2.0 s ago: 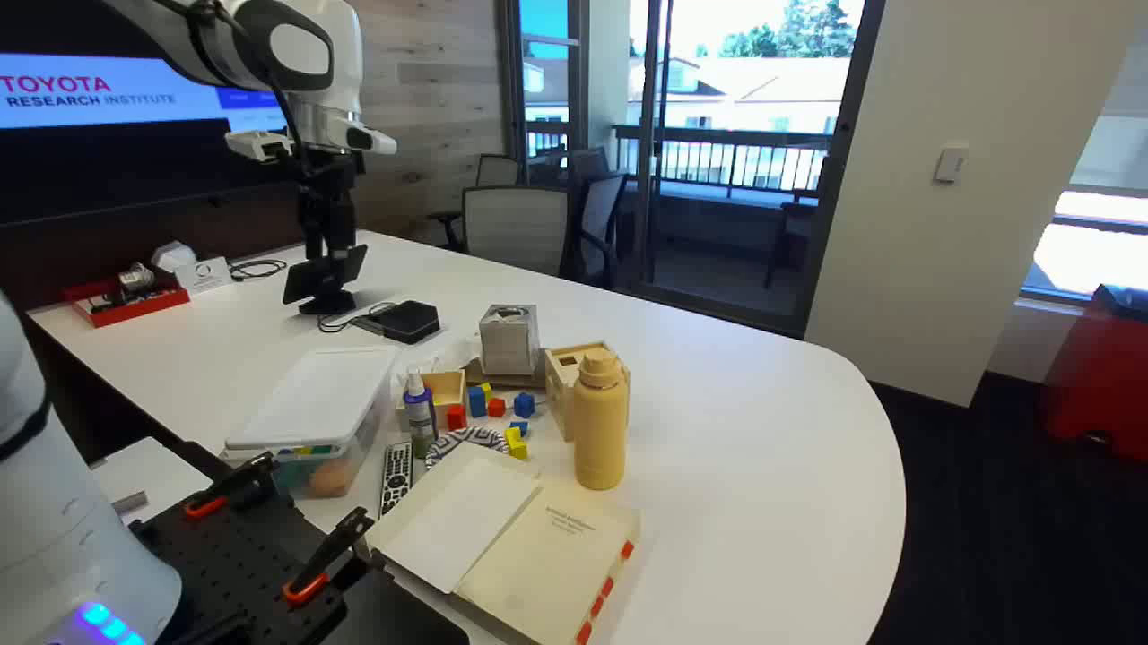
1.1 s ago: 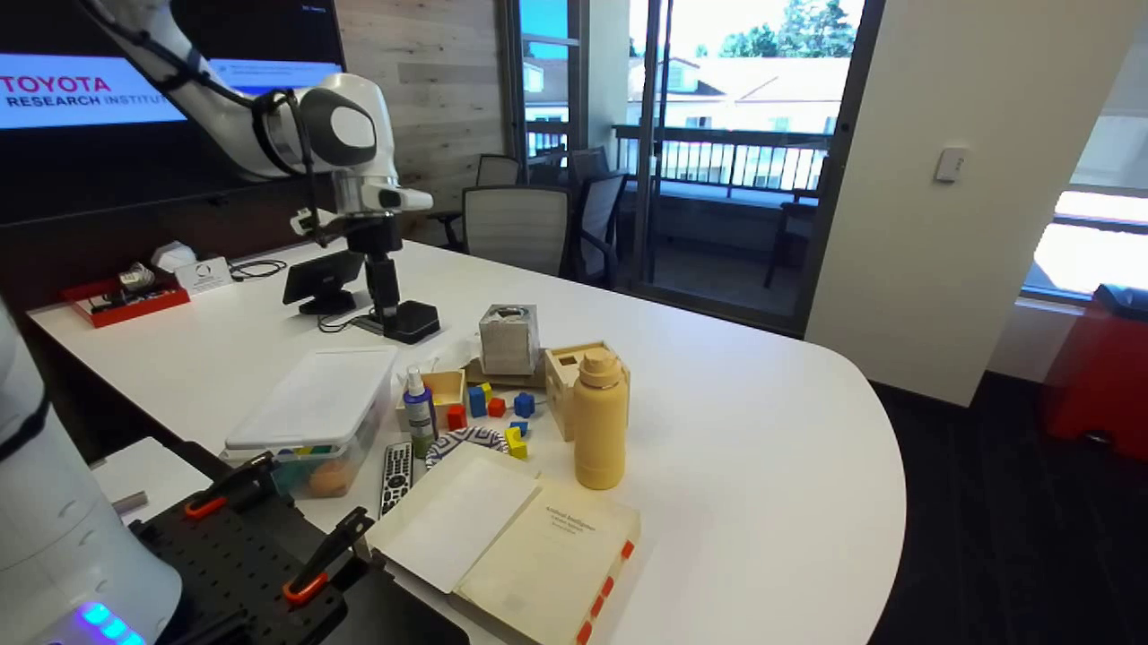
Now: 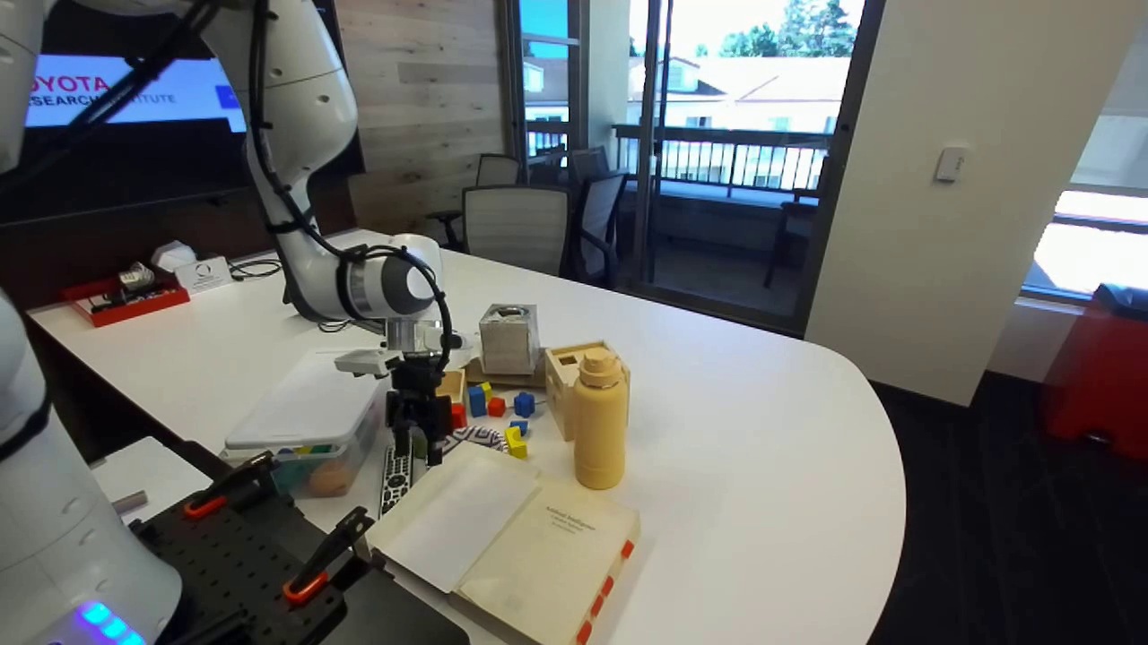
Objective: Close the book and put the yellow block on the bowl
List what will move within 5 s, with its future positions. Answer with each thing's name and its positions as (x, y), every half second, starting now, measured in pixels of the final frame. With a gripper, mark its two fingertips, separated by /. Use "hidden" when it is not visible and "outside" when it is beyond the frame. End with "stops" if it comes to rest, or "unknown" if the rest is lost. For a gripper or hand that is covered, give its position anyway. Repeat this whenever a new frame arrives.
blue-covered textbook: (506, 543) (506, 543) (506, 543) (506, 543) (506, 541) (508, 539) (509, 534) (516, 531) (527, 533) (543, 549) (543, 563)
gripper: (436, 463)/(405, 454) (426, 477)/(389, 472) (435, 482)/(399, 476) (450, 483)/(416, 478) (463, 478)/(432, 477) (470, 475)/(442, 475) (484, 461)/(461, 461) (512, 441)/(494, 441) (544, 427)/(533, 424) (560, 452)/(557, 443) (531, 444)/(527, 431)

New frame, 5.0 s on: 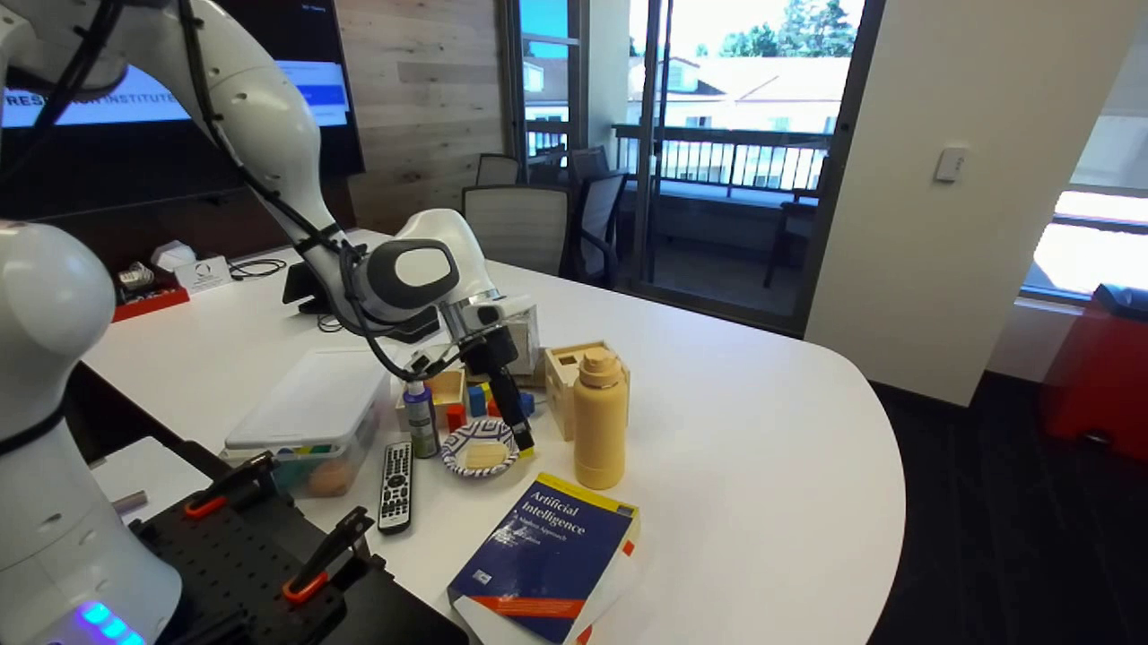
gripper: (531, 444)/(527, 431) (486, 406)/(477, 387) (494, 390)/(485, 366) (520, 404)/(512, 380) (531, 423)/(523, 398) (535, 438)/(527, 414) (534, 445)/(525, 421) stops

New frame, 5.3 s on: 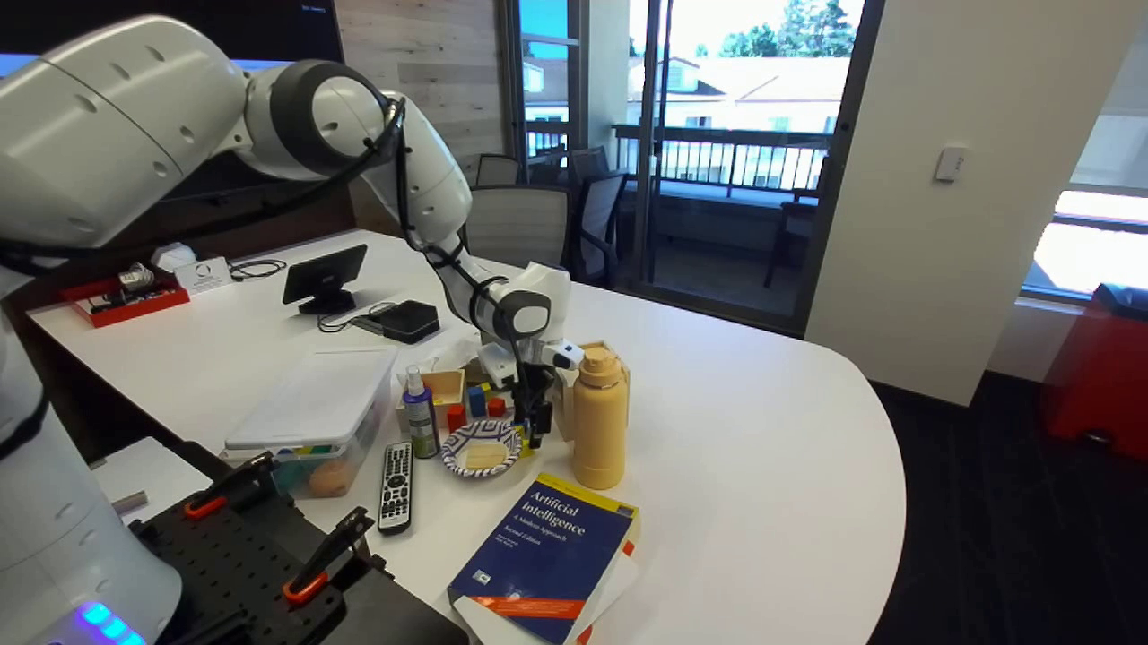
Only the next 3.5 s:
yellow block: (520, 443) (522, 442) (526, 440) (539, 424) (518, 413) (508, 424) (499, 437) (491, 450)
gripper: (536, 446)/(520, 423) (535, 444)/(524, 429) (537, 443)/(526, 428) (551, 425)/(540, 410) (535, 413)/(524, 398) (506, 423)/(497, 408) (489, 431)/(481, 415) (495, 434)/(486, 412)

